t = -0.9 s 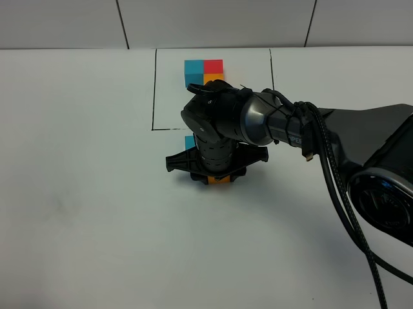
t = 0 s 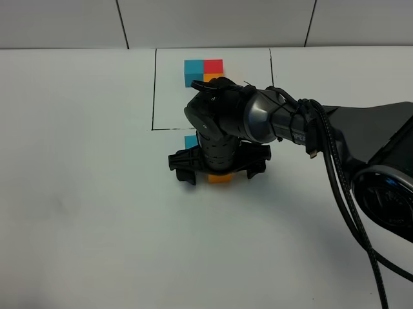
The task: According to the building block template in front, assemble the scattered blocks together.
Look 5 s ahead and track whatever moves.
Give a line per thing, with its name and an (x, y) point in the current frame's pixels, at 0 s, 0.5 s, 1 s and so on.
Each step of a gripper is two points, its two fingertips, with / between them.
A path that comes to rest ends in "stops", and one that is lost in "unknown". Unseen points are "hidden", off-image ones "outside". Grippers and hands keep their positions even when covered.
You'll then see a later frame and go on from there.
black robot gripper: (194, 184)/(249, 178) (204, 149)/(265, 143) (248, 124)/(308, 118) (312, 113)/(374, 110) (347, 117)/(411, 114) outside outside outside outside outside outside

